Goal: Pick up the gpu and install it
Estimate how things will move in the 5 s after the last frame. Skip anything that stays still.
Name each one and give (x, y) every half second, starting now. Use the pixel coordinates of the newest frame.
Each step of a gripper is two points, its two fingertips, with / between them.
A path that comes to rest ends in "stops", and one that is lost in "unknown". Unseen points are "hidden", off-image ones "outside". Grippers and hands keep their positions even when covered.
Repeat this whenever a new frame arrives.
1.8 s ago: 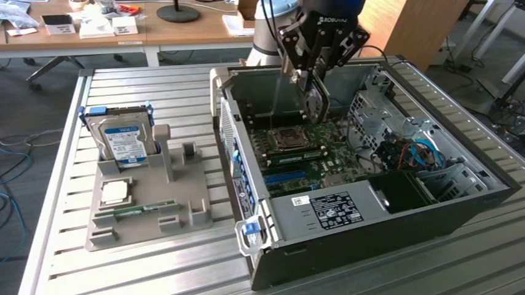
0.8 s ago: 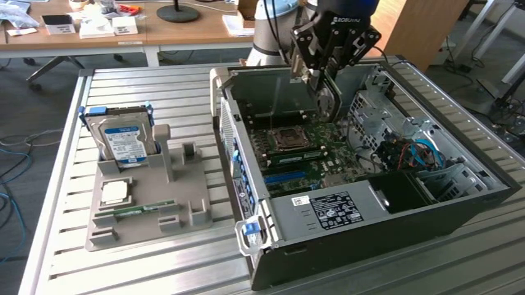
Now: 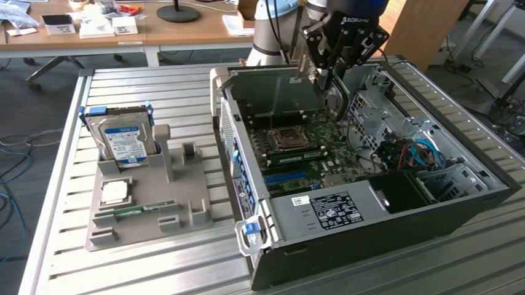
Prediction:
graphics card with fan: (326, 85) (327, 85) (328, 85) (330, 84) (334, 84) (337, 84) (340, 84) (341, 84) stops
gripper: (333, 86)/(323, 86) (334, 85)/(324, 86) (334, 85)/(325, 86) (337, 85)/(327, 86) (341, 85)/(331, 86) (344, 84)/(335, 85) (345, 84)/(336, 85) (348, 84)/(339, 85) stops

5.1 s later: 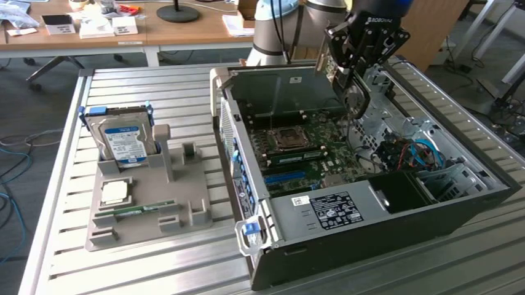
graphics card with fan: (345, 83) (347, 83) (349, 82) (351, 82) (354, 82) (357, 81) (360, 81) (364, 80) (368, 79) (373, 79) (379, 78)
gripper: (353, 84)/(344, 84) (356, 83)/(347, 84) (358, 83)/(349, 84) (358, 83)/(349, 84) (358, 83)/(349, 84) (360, 83)/(351, 84) (365, 82)/(356, 83) (370, 82)/(361, 83) (372, 82)/(364, 82) (381, 81)/(373, 82) (386, 80)/(378, 81)

